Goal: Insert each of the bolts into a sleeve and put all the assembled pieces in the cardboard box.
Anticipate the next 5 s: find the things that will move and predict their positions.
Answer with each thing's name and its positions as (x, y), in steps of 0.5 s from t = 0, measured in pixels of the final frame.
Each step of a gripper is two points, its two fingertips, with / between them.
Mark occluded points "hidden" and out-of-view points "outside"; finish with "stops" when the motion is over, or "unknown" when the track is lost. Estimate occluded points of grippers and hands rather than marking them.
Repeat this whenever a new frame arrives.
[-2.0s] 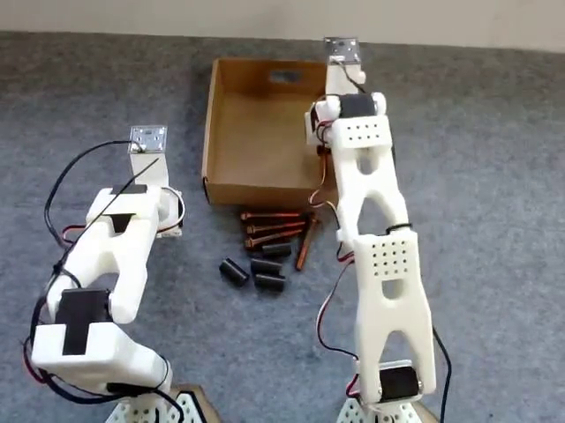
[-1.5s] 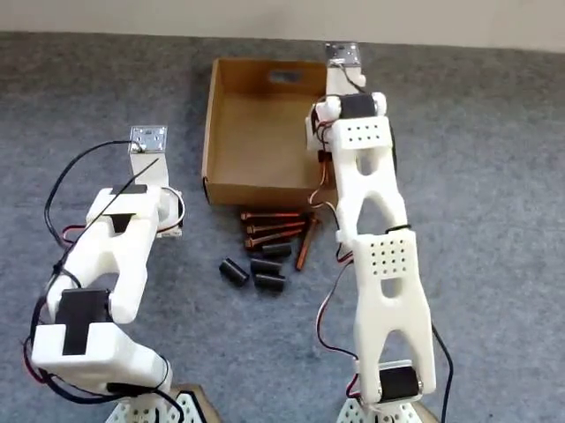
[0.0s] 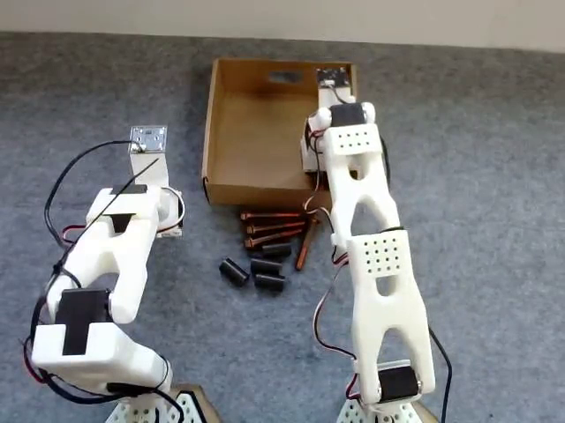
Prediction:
cardboard box: (282, 133) (286, 134) (286, 134) (286, 134) (286, 134) (286, 134) (286, 134) (278, 135) (273, 135) stops
assembled bolt and sleeve: (327, 170) (328, 170) hidden (338, 170) (338, 170) (338, 170) (338, 170) (333, 174) (329, 174) stops
right gripper: (317, 166)/(342, 163) (316, 164)/(347, 160) (325, 137)/(354, 135) (352, 109)/(379, 110) (377, 113)/(405, 115) (367, 134)/(394, 135) (363, 148)/(386, 149) (356, 156)/(378, 156) (352, 157)/(374, 157) (351, 143)/(374, 144) (351, 127)/(376, 128)

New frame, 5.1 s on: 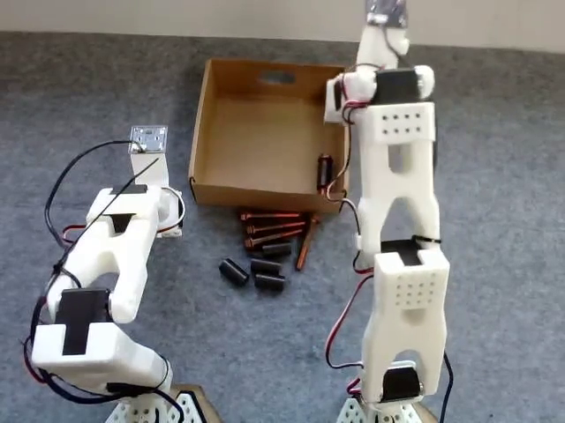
right gripper: (351, 123)/(376, 124) (349, 146)/(376, 145) (324, 224)/(353, 217) (285, 275)/(305, 258) (267, 293)/(283, 273) (264, 288)/(278, 270) (267, 285)/(279, 269) (273, 283)/(284, 269) (330, 279)/(344, 273) (362, 291)/(377, 287) (366, 294)/(381, 289)

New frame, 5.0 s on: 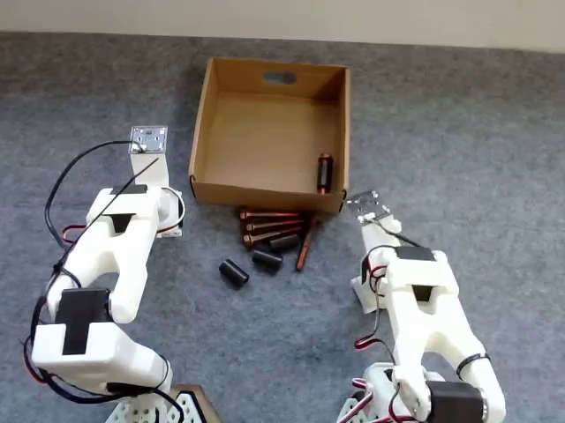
black sleeve: (267, 260) (267, 260) (267, 260) (267, 260) (267, 260) (267, 260) (267, 260) (264, 266) (263, 272) (261, 275) (260, 278)
copper-coloured bolt: (272, 235) (272, 235) (272, 235) (272, 235) (272, 235) (272, 235) (272, 235) (258, 242) (256, 250) (262, 254) (263, 258)
left gripper: (159, 220)/(171, 220) (159, 220)/(171, 220) (162, 223)/(174, 223) (213, 238)/(225, 241) (232, 241)/(246, 241) (235, 241)/(251, 241) (236, 238)/(252, 238) (229, 237)/(243, 235) (215, 240)/(228, 238) (219, 245)/(232, 241) (234, 248)/(248, 242)
right gripper: (366, 294)/(381, 289) (384, 272)/(401, 271) (355, 254)/(372, 253) (354, 251)/(372, 251) (354, 251)/(372, 251) (354, 253)/(372, 253) (359, 254)/(377, 255) stops

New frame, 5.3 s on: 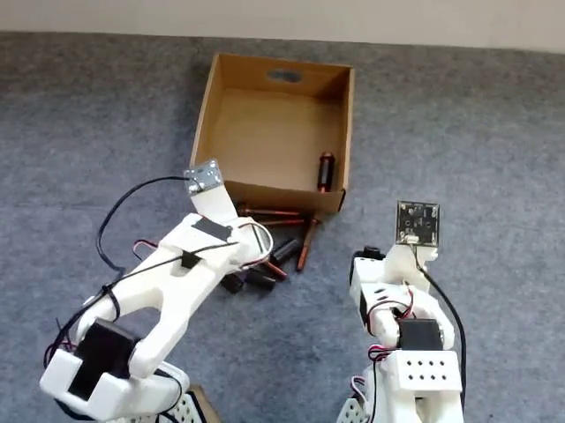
copper-coloured bolt: (264, 261) (260, 264) (259, 255) (229, 262) (199, 270) (188, 273) (189, 272) (189, 271) (190, 266) stops
left gripper: (244, 250)/(257, 242) (240, 256)/(248, 249) (238, 246)/(246, 238) (214, 247)/(223, 243) (190, 248)/(199, 249) (181, 248)/(190, 251) (182, 248)/(191, 250) (183, 247)/(193, 249) (186, 243)/(195, 246) (186, 243)/(196, 246) (192, 241)/(202, 245)

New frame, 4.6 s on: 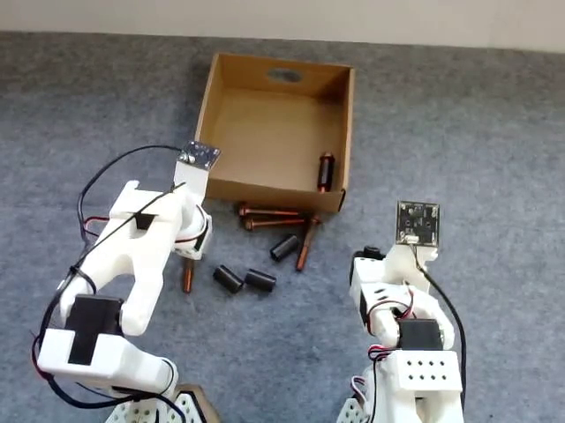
black sleeve: (372, 253) (372, 253) (373, 252) (369, 235) (340, 204) (328, 204) (328, 204) hidden hidden hidden hidden
copper-coloured bolt: (190, 263) (189, 262) (179, 259) (190, 213) (268, 152) (301, 128) (313, 134) (331, 151) stops
left gripper: (186, 243)/(196, 247) (193, 241)/(203, 245) (182, 240)/(192, 243) (189, 201)/(200, 204) (263, 147)/(276, 151) (296, 124)/(311, 128) (309, 132)/(326, 135) (329, 149)/(346, 152) stops
right gripper: (363, 254)/(380, 255) (363, 254)/(380, 255) (364, 252)/(382, 254) (359, 234)/(380, 235) (328, 204)/(350, 201) (316, 204)/(340, 202) stops

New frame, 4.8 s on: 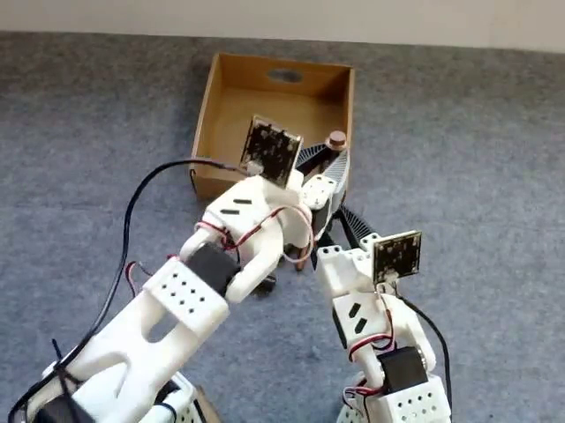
black sleeve: hidden hidden (328, 204) hidden hidden hidden hidden hidden hidden hidden (342, 204)
copper-coloured bolt: (330, 151) (327, 151) (331, 155) (339, 162) (336, 166) (335, 169) (336, 174) (336, 176) (337, 178) (337, 180) (341, 192)
left gripper: (329, 147)/(344, 152) (324, 148)/(339, 152) (327, 153)/(343, 157) (335, 161)/(351, 165) (332, 164)/(347, 169) (330, 167)/(345, 173) (331, 172)/(345, 177) (331, 174)/(346, 180) (330, 176)/(352, 186) (325, 174)/(362, 190) (309, 165)/(353, 177)
right gripper: (315, 208)/(338, 205) (316, 206)/(339, 203) (316, 205)/(340, 202) (316, 205)/(339, 203) (316, 205)/(339, 203) (316, 205)/(339, 203) (316, 205)/(339, 203) (316, 205)/(339, 203) (317, 205)/(341, 203) (322, 205)/(347, 202) (328, 204)/(352, 201)

